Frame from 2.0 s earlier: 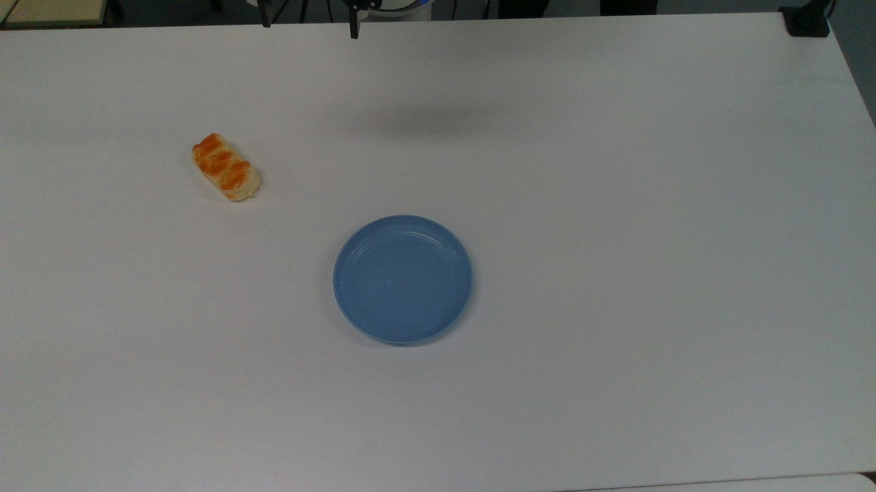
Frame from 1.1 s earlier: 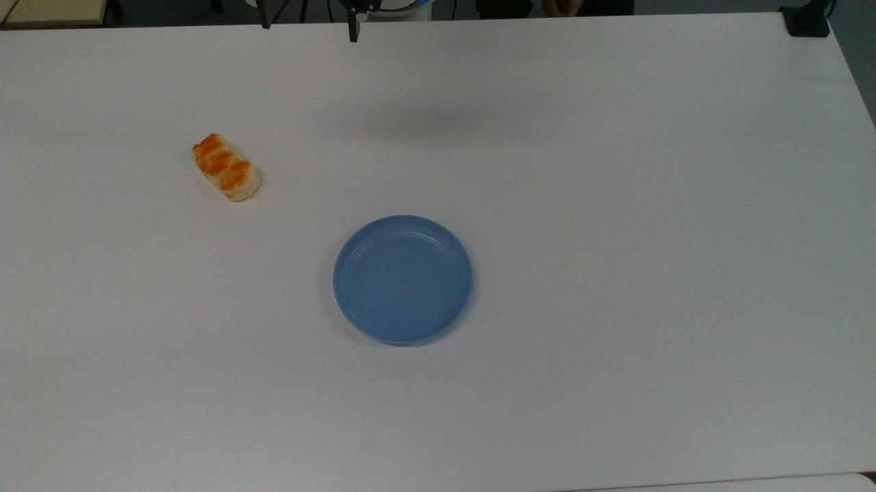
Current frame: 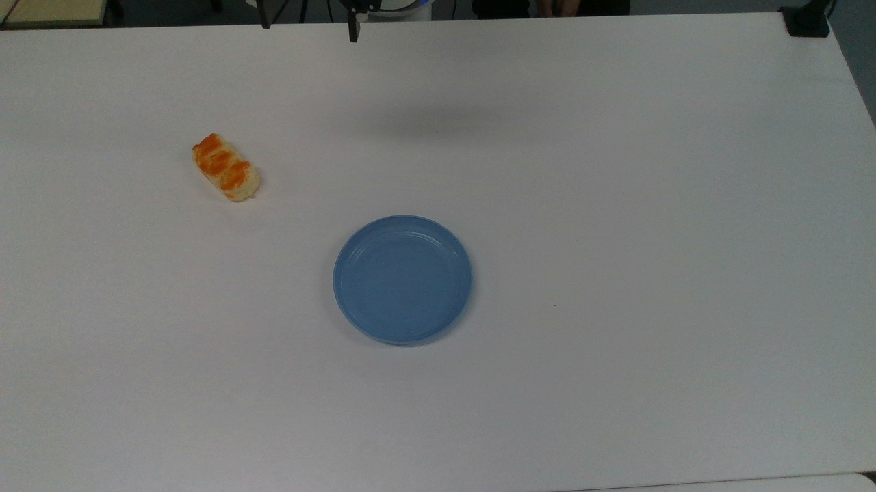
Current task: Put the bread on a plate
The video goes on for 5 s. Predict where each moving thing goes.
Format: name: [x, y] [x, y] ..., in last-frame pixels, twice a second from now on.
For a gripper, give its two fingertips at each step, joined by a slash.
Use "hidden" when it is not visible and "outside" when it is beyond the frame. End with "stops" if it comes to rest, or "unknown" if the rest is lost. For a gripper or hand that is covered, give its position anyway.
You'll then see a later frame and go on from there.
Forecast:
black two-finger gripper: [266, 27]/[353, 41] [266, 27]/[353, 41] [266, 27]/[353, 41] [266, 27]/[353, 41] [267, 27]/[355, 41] [268, 27]/[356, 41] [267, 27]/[353, 41] [258, 26]/[344, 39] [227, 53]/[309, 55] [204, 83]/[279, 70] [178, 110]/[247, 85]

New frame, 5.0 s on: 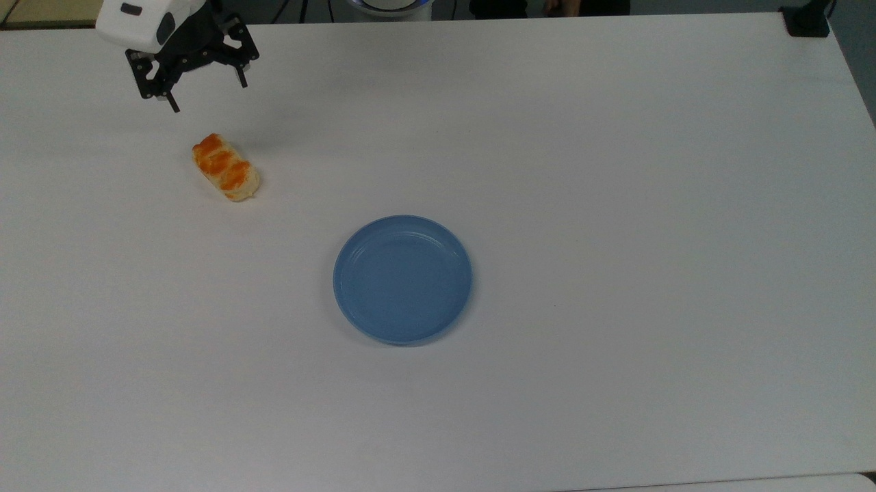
toasted bread roll: [226, 167] [226, 167] [226, 167] [226, 168] [226, 172] [228, 171] [239, 159] [284, 161] [353, 204] [388, 252] [398, 277]
black two-finger gripper: [177, 111]/[245, 86] [183, 156]/[244, 126] [190, 172]/[248, 142] [194, 181]/[248, 151] [201, 184]/[243, 160] [210, 179]/[240, 161] [220, 164]/[250, 149] [264, 160]/[296, 151] [336, 197]/[369, 195] [372, 241]/[405, 245] [381, 265]/[419, 275]

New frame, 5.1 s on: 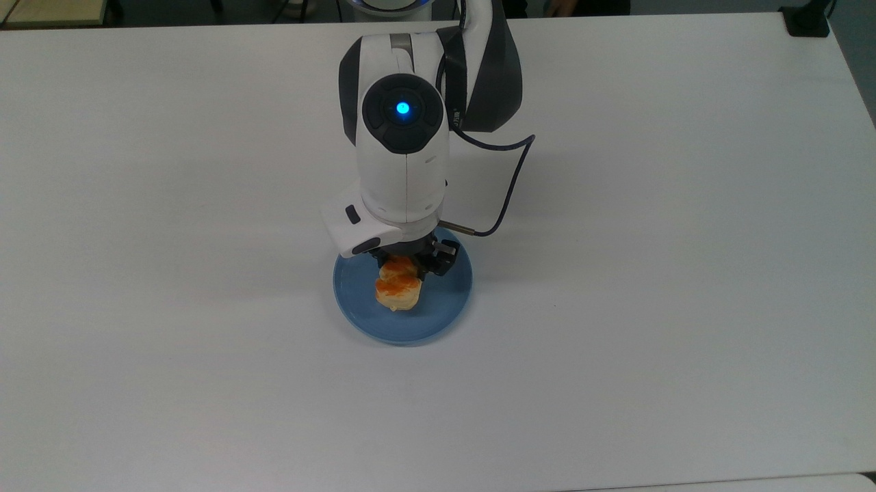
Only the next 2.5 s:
black two-finger gripper: [382, 268]/[420, 279] [356, 247]/[424, 268] [303, 158]/[381, 184] [232, 7]/[324, 24] [228, 6]/[321, 23] [231, 20]/[321, 36]

